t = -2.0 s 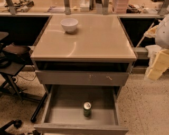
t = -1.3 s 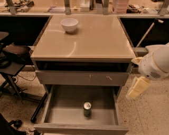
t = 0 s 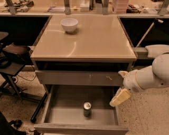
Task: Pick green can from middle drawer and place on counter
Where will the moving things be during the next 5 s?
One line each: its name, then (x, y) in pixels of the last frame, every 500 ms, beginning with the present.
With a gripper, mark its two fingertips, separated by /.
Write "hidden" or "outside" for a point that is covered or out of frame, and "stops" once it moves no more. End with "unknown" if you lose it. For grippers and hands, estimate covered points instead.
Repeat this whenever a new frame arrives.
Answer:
robot gripper with yellow fingers: (111, 105)/(119, 72) (95, 123)/(104, 90) (71, 134)/(82, 105) (68, 131)/(81, 103) (65, 127)/(81, 101) (67, 124)/(86, 100) (72, 123)/(92, 101) (72, 123)/(93, 103) (70, 120)/(91, 102) (70, 119)/(91, 101) (69, 115)/(90, 99)

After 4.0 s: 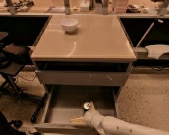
green can: (87, 109) (87, 109) (86, 108) (84, 108) (81, 109) (81, 109) (79, 107) (74, 105) (70, 104) (68, 95) hidden
robot gripper with yellow fingers: (70, 120)/(91, 102) (70, 119)/(91, 101) (69, 115)/(90, 99) (70, 110)/(88, 98) (73, 106)/(83, 99) (73, 106)/(82, 100) (71, 104)/(80, 98) (66, 101)/(76, 95) (60, 100)/(72, 93) (59, 92)/(70, 85) (63, 66)/(77, 59)

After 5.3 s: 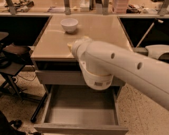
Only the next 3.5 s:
robot gripper with yellow fingers: (68, 44)/(84, 37) (68, 39)/(84, 32) (75, 33)/(90, 27) (86, 26)/(98, 23) (89, 21)/(101, 20) (89, 20)/(101, 20) (89, 21)/(102, 20) (84, 24)/(105, 20)

